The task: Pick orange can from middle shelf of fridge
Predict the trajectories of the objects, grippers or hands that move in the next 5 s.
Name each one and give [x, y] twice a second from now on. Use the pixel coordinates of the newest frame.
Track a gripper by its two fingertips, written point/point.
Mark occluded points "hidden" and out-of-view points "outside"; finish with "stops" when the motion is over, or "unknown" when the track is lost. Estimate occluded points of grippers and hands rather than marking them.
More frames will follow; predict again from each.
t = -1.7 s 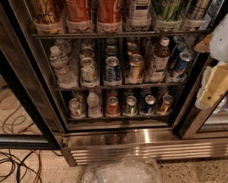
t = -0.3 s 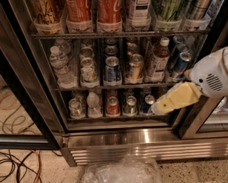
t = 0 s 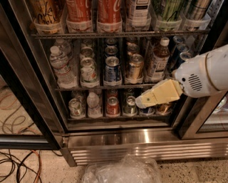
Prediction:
robot gripper: [137, 103]/[173, 73] [129, 97]/[170, 72] [120, 99]/[162, 78] [110, 105]/[151, 87] [100, 111]/[140, 96] [102, 107]/[144, 94] [104, 102]/[148, 92] [112, 99]/[160, 91] [132, 97]/[188, 90] [133, 92]/[191, 86] [118, 87]/[171, 83]

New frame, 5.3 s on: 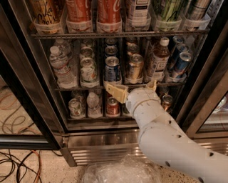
robot gripper: [105, 83]/[155, 80] [112, 79]/[150, 78] [119, 75]/[146, 76] [120, 75]/[144, 76] [120, 74]/[142, 75] [119, 72]/[142, 72] [122, 70]/[144, 70] [123, 68]/[144, 68] [123, 66]/[144, 66] [123, 64]/[144, 64] [123, 62]/[144, 63]

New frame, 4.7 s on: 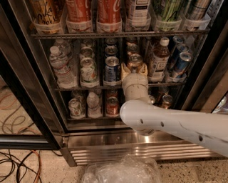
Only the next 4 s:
orange soda can: [135, 67] [134, 67] [134, 66] [135, 65] [137, 63] [143, 67] [151, 69] [164, 70] [186, 71]
orange soda can: [132, 58] [132, 58] [132, 58] [132, 58] [131, 58] [131, 59] [132, 61] [133, 64] [134, 67]
orange soda can: [131, 49] [131, 49] [131, 49] [131, 49] [131, 49] [131, 50] [131, 52] [132, 54] [132, 58]
robot gripper: [123, 63]/[144, 64] [123, 62]/[144, 63] [124, 61]/[144, 62] [125, 61]/[145, 62] [127, 59]/[148, 61] [133, 64]/[155, 67] [142, 63]/[160, 70] [156, 62]/[169, 70] [178, 62]/[189, 71]

